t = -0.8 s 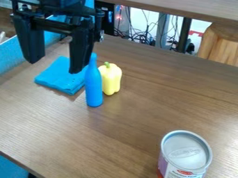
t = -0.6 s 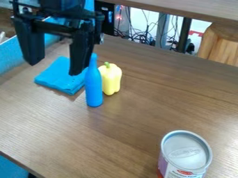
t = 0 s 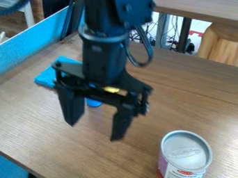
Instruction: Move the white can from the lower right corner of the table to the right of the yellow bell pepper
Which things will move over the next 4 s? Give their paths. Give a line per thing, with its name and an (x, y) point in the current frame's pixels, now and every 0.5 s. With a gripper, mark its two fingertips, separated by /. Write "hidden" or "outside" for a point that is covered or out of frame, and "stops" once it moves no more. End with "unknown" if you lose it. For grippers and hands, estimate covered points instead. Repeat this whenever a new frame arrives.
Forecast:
white can with silver lid: (184, 163) (184, 163) (184, 163) (184, 163) (174, 145) (167, 122) (162, 102) (157, 91) (156, 90)
black robot gripper: (72, 126)/(115, 140) (103, 169)/(150, 172) (136, 177)/(186, 177) (156, 177)/(203, 177) (149, 158)/(190, 167) (145, 130)/(183, 141) (143, 109)/(177, 118) (138, 97)/(169, 105) (118, 86)/(155, 93)

